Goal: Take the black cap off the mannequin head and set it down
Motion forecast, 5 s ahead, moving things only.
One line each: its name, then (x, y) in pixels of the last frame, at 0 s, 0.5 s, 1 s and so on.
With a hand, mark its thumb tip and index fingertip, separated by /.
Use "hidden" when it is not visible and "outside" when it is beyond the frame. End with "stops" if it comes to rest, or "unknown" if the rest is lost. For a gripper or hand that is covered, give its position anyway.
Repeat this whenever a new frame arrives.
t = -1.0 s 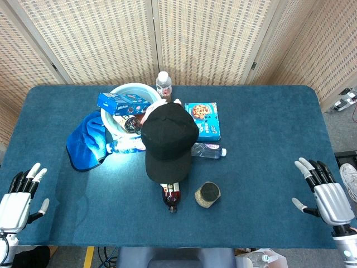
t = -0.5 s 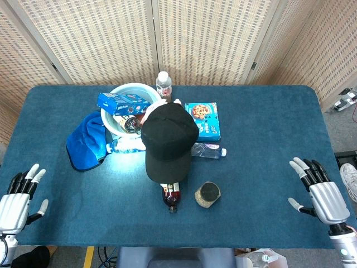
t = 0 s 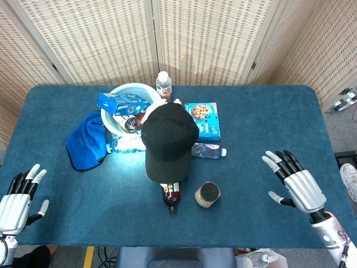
black baseball cap: (169, 142) (169, 142) (169, 142) (169, 142) (169, 142) (169, 142) (169, 141) (169, 140) (168, 139) (167, 133) (166, 126)
right robot hand: (269, 193)/(263, 157) (235, 188)/(220, 155) (214, 192)/(197, 168) (201, 192)/(183, 171) (196, 187)/(178, 168) (186, 185)/(168, 168) (179, 179)/(163, 167) (173, 175)/(161, 166) (171, 171)/(164, 166) (171, 160)/(167, 155) (171, 146)/(167, 141)

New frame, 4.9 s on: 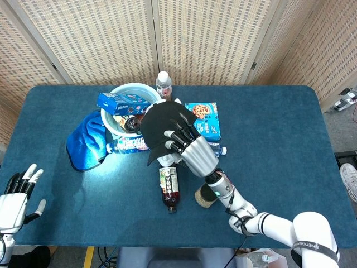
black baseball cap: (166, 128) (164, 117) (160, 106) (173, 92) (210, 86) (230, 101) (238, 116) (240, 128) (243, 135) (247, 141) (248, 142)
dark bottle with white label: (170, 187) (168, 187) (151, 186) (145, 188) stops
right robot hand: (171, 150)/(167, 145) (172, 131)/(166, 125) (175, 111)/(170, 104) (190, 97)/(188, 90) (223, 94)/(222, 87) (241, 107)/(240, 100) (248, 119)/(247, 113) (250, 141)/(249, 135) (260, 156)/(258, 146) (266, 170)/(261, 141) (274, 176)/(270, 144)

